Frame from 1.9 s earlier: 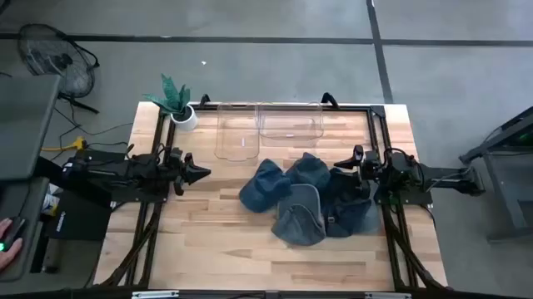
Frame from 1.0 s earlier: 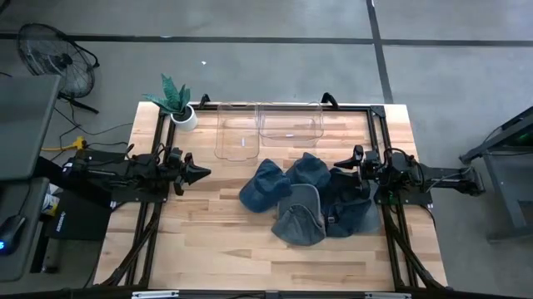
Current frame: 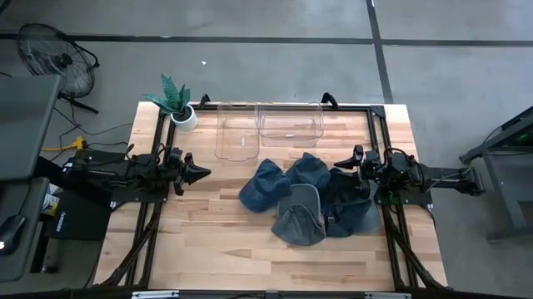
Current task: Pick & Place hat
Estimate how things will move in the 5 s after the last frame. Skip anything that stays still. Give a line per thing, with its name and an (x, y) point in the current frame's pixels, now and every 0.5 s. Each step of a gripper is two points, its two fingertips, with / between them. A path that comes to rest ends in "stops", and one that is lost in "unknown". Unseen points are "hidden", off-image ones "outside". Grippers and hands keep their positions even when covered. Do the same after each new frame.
robot's left gripper: (211, 174)/(211, 174) (211, 168)/(211, 168) (210, 165)/(210, 165) (211, 168)/(211, 168) (217, 168)/(217, 174) (231, 173)/(229, 186) (234, 185)/(231, 197) (238, 194)/(234, 203) (242, 195)/(240, 203) (245, 197)/(243, 205) (247, 193)/(246, 202)

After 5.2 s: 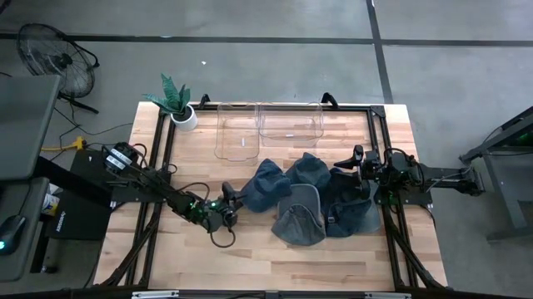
dark blue baseball cap: (265, 187) (265, 186) (265, 183) (265, 177) (271, 175) (261, 154) (252, 132) (239, 117) (229, 117) (233, 119) (235, 121)
robot's left gripper: (247, 194)/(246, 201) (246, 195)/(246, 195) (246, 190)/(246, 190) (245, 184)/(245, 184) (251, 185)/(251, 185) (246, 159)/(246, 159) (239, 138)/(240, 138) (220, 120)/(220, 120) (213, 121)/(213, 121) (220, 122)/(220, 123) (223, 123)/(223, 123)

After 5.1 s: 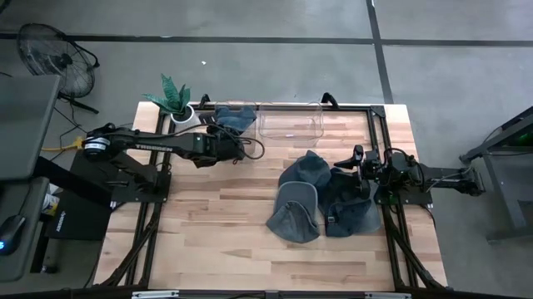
dark blue baseball cap: (236, 121) (236, 125) (237, 125) (237, 122) (234, 121) (232, 125) (231, 129) (231, 131) (230, 134) stops
robot's left gripper: (223, 123)/(223, 123) (223, 128)/(223, 128) (225, 132)/(225, 132) (223, 126)/(223, 126) (216, 124)/(216, 124) (218, 129)/(218, 129) (221, 134)/(221, 135) (222, 136)/(224, 141) (223, 133)/(224, 143) (226, 142)/(226, 153) (244, 156)/(243, 167)

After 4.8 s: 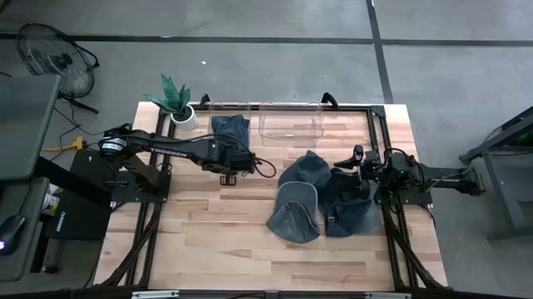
gray baseball cap: (294, 213) (294, 213) (294, 213) (294, 213) (294, 213) (294, 213) (293, 214) (291, 219) (287, 219) (286, 212) (290, 200)
robot's left gripper: (235, 150)/(235, 161) (255, 176)/(253, 187) (266, 189)/(266, 200) (267, 184)/(270, 193) (273, 188)/(276, 195) (278, 194)/(281, 201) (278, 198)/(279, 202) (278, 203)/(278, 203) (276, 201)/(276, 202) (273, 194)/(273, 194) (276, 184)/(276, 185)

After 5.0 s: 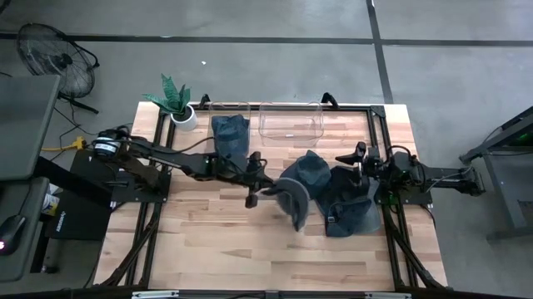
gray baseball cap: (290, 200) (290, 184) (290, 176) (290, 174) (289, 170) (288, 157) (287, 145) (290, 146) (296, 143) (302, 133) (308, 122)
robot's left gripper: (276, 184)/(276, 185) (273, 168)/(273, 168) (273, 160)/(273, 161) (273, 160)/(273, 161) (273, 158)/(273, 158) (267, 141)/(267, 142) (264, 134)/(264, 135) (265, 133)/(265, 134) (265, 136)/(266, 139) (262, 129)/(265, 140) (241, 120)/(247, 134)
robot's right gripper: (336, 166)/(336, 159) (338, 164)/(337, 157) (338, 166)/(337, 159) (335, 164)/(333, 156) (316, 168)/(315, 160) (303, 165)/(304, 155) (303, 157)/(306, 147) (294, 151)/(298, 142) (297, 143)/(298, 142) (303, 135)/(303, 135) (318, 120)/(318, 120)

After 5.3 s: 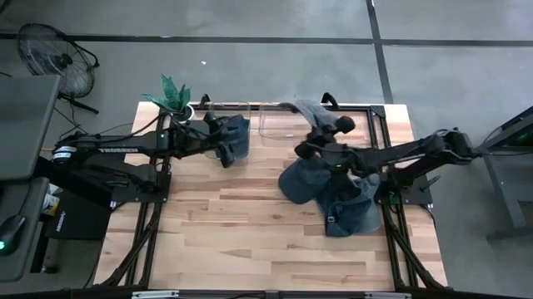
gray baseball cap: (311, 116) (303, 113) (296, 113) (293, 114) (291, 118) (289, 122) (288, 123) (288, 127) stops
robot's right gripper: (311, 117)/(311, 116) (295, 115)/(296, 115) (287, 113)/(287, 113) (286, 112)/(286, 112) (284, 114)/(284, 112) (279, 121)/(281, 116) (278, 128)/(281, 119) (278, 136)/(282, 128) (282, 147)/(284, 140) (285, 155)/(285, 155) (290, 147)/(290, 147)

